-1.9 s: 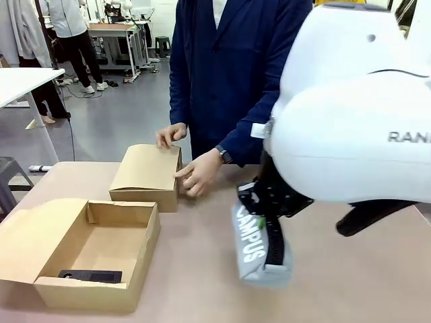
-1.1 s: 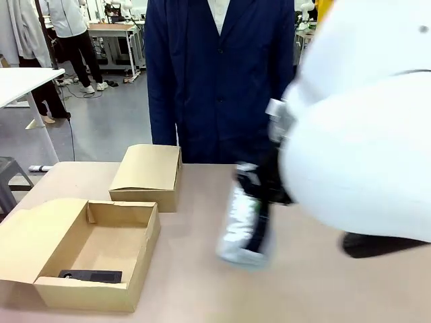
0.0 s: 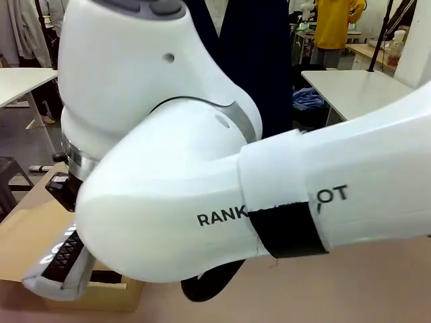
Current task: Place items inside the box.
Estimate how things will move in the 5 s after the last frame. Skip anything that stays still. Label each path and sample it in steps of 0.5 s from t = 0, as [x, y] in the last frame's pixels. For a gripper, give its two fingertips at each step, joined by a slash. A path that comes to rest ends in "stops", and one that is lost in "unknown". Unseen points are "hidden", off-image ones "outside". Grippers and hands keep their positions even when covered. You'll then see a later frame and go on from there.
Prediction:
gray pencil case with black zipper: [66, 256] [88, 245] [82, 253] [92, 251] [104, 247] [110, 248] stops
robot's right gripper: [95, 225]/[91, 223] [104, 224]/[101, 223] [97, 236]/[93, 235] [109, 240]/[106, 239] [121, 238]/[118, 236] [131, 248]/[129, 246] [134, 251]/[120, 236] [130, 242]/[114, 221] [132, 234]/[112, 206] [203, 217]/[159, 190] [206, 222]/[161, 195]

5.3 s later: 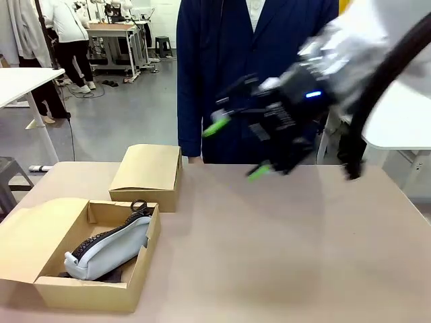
robot's left gripper: outside outside outside outside outside outside/[7, 150] outside outside outside outside outside
robot's right gripper: [239, 181]/[202, 142] [376, 184]/[363, 133] [399, 212]/[391, 176] [397, 217]/[392, 176] stops

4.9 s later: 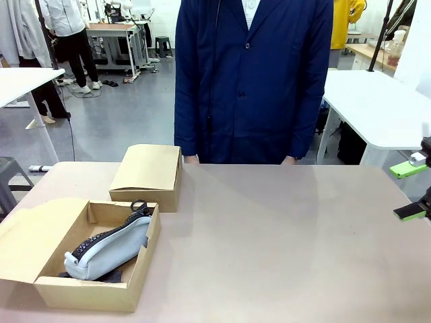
large cardboard box with hinged lid: [84, 253] [84, 253] [84, 253] [84, 253] [84, 253] [84, 253] [84, 253] [83, 252] [82, 249] [81, 246] [80, 241]
robot's left gripper: outside outside outside/[17, 214] outside/[17, 212] outside/[17, 213] outside/[8, 227] outside/[8, 234] outside/[9, 228] [2, 250]/[27, 227] [4, 229]/[30, 204] outside/[28, 174]

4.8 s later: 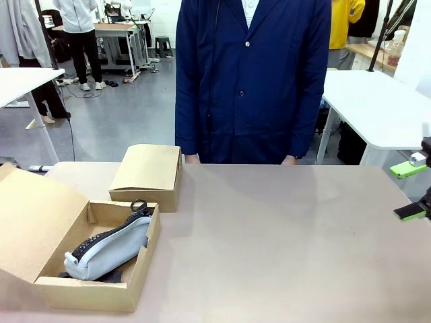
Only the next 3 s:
large cardboard box with hinged lid: [80, 244] [81, 237] [98, 254] [98, 253] stops
robot's left gripper: [1, 208]/[28, 182] [13, 198]/[45, 169] [84, 260]/[115, 229] [88, 275]/[118, 244] [40, 249]/[80, 214] outside/[37, 187] [7, 190]/[43, 202]

